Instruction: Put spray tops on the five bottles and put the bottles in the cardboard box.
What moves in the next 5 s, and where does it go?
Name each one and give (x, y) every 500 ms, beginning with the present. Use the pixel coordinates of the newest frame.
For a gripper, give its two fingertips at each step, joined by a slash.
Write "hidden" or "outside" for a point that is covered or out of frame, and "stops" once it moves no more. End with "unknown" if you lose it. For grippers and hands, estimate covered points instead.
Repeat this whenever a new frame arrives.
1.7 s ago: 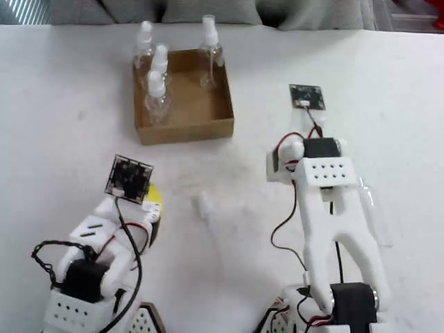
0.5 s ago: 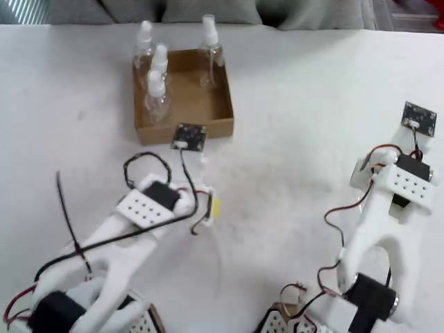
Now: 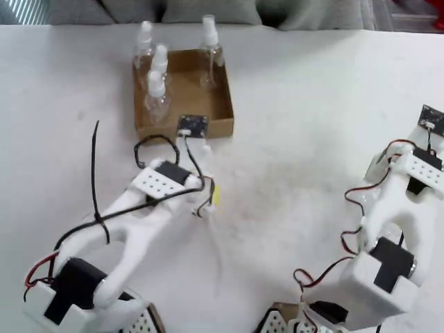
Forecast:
white spray top with tube: (209, 223) (209, 223) (209, 223) (203, 225) (198, 224) (185, 221) (180, 219) stops
clear plastic bottle: (380, 217) (380, 225) (380, 230) (379, 235) (378, 238) (378, 238) (378, 238) hidden hidden hidden (378, 238)
left gripper: (183, 196)/(216, 196) (184, 199)/(217, 201) (186, 200)/(220, 201) (190, 204)/(219, 205) (191, 204)/(214, 205) (179, 199)/(197, 199) (174, 196)/(190, 197) stops
right gripper: (368, 190)/(402, 203) (367, 195)/(399, 208) (366, 197)/(398, 210) (366, 197)/(398, 210) (364, 194)/(397, 207) (367, 195)/(398, 188) (376, 220)/(397, 196) (378, 247)/(390, 214) (376, 255)/(385, 220) (372, 254)/(380, 219) (366, 253)/(373, 218)

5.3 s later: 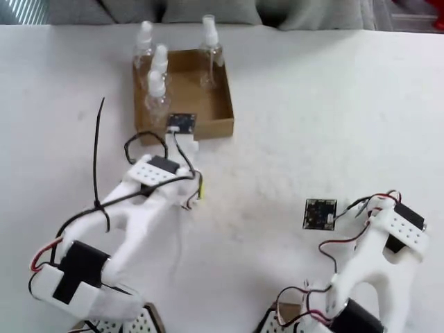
white spray top with tube: (180, 219) (180, 219) (180, 219) (180, 219) (179, 219) (177, 218) (177, 218) (175, 204) (169, 168) (167, 121) (191, 76)
clear plastic bottle: (378, 238) hidden hidden hidden hidden (308, 128) (284, 101) (269, 115) (257, 143) (250, 160) (250, 160)
left gripper: (174, 197)/(190, 198) (174, 197)/(190, 198) (174, 197)/(190, 198) (174, 197)/(190, 198) (173, 196)/(188, 197) (171, 196)/(185, 196) (171, 196)/(185, 196) (168, 184)/(184, 185) (161, 156)/(180, 157) (155, 110)/(178, 108) (176, 59)/(206, 59)
right gripper: (366, 254)/(372, 219) (367, 252)/(372, 221) (368, 250)/(372, 222) (354, 231)/(372, 210) (321, 194)/(350, 186) (289, 125)/(322, 125) (265, 89)/(297, 87) (250, 102)/(278, 96) (238, 132)/(264, 124) (231, 151)/(256, 142) (231, 152)/(255, 144)

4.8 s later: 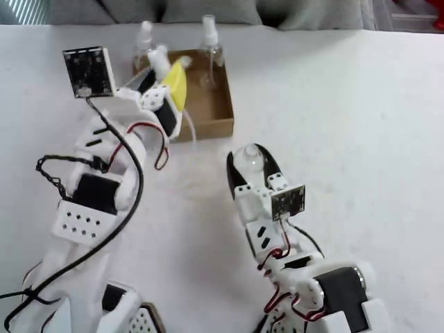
white spray top with tube: (169, 82) (223, 67) (234, 62) (236, 73) (238, 83) (241, 93) (243, 110) (246, 126) (246, 139) (246, 143) (246, 144)
left gripper: (153, 67)/(180, 61) (212, 49)/(246, 56) (222, 45)/(256, 50) (224, 56)/(258, 61) (227, 68)/(260, 73) (229, 79)/(262, 84) (233, 95)/(263, 101) (236, 111)/(265, 118) (238, 124)/(265, 131) (237, 129)/(263, 137) (239, 130)/(263, 140)

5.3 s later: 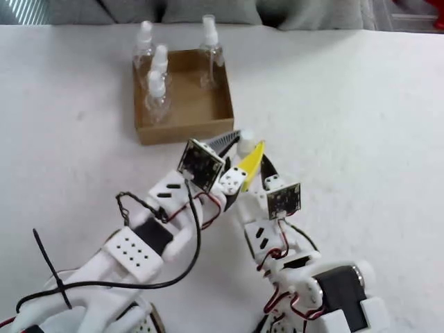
white spray top with tube: (246, 145) (246, 147) (248, 146) (249, 147) (250, 149) (253, 151) (253, 151) (253, 151) (253, 151) (255, 151) (254, 143)
clear plastic bottle: (246, 164) (246, 164) (248, 164) (248, 164) (248, 164) (249, 163) (249, 163) (249, 163) (249, 163) (250, 162) (250, 155)
left gripper: (240, 130)/(264, 141) (243, 133)/(263, 144) (245, 130)/(266, 142) (247, 133)/(266, 145) (248, 137)/(266, 148) (246, 137)/(287, 188) (240, 133)/(291, 184) (246, 123)/(298, 178) (221, 120)/(282, 182) (158, 121)/(198, 155) (105, 132)/(110, 133)
right gripper: (228, 156)/(256, 148) (228, 156)/(256, 148) (229, 156)/(257, 148) (229, 156)/(258, 149) (229, 156)/(258, 149) (230, 155)/(261, 149) (230, 155)/(261, 149) (230, 155)/(261, 149) (231, 154)/(262, 149) (232, 154)/(264, 149) (231, 146)/(264, 141)

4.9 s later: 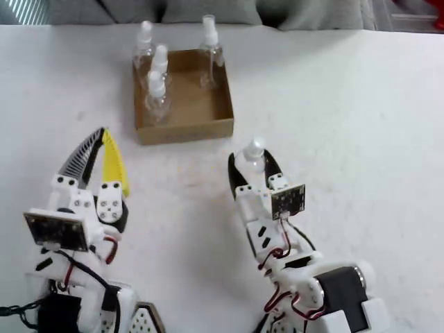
white spray top with tube: (255, 151) (253, 114) (247, 79) (223, 62) (216, 67) (214, 73) (213, 74) (212, 75) (211, 76) (214, 77) (220, 80)
clear plastic bottle: (250, 162) (246, 125) (238, 92) (218, 79) (214, 85) (213, 90) (212, 91) (212, 92) (212, 93) (214, 95) (218, 99)
left gripper: (103, 128)/(108, 129) (113, 149)/(118, 149) (123, 169)/(128, 169) (132, 181)/(137, 181) stops
right gripper: (232, 153)/(264, 148) (226, 117)/(262, 113) (218, 84)/(254, 79) (200, 64)/(232, 59) (196, 70)/(224, 64) (196, 77)/(223, 70) (196, 79)/(222, 72) (196, 81)/(222, 74) (196, 83)/(221, 75) (198, 84)/(228, 75) (201, 85)/(242, 75)

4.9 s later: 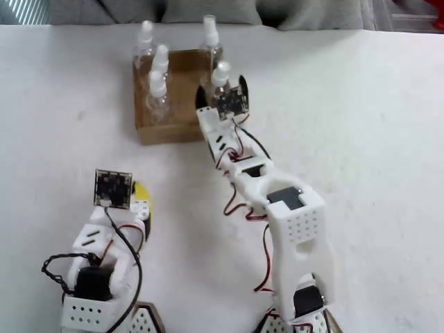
left gripper: (132, 182)/(137, 182) (132, 182)/(137, 182) (132, 182)/(137, 182) (132, 182)/(137, 182) (132, 182)/(137, 182) (132, 182)/(137, 182) (132, 182)/(137, 182) (131, 198)/(137, 199) (126, 217)/(132, 219) (126, 222)/(132, 224) (127, 230)/(132, 231)
right gripper: (201, 86)/(241, 75) (202, 83)/(244, 74) (201, 80)/(243, 72) (204, 63)/(251, 54) (207, 46)/(258, 35) (232, 79)/(289, 67) (268, 144)/(325, 137) (280, 195)/(330, 191) (275, 218)/(319, 213) (276, 225)/(319, 220) (276, 228)/(319, 222)

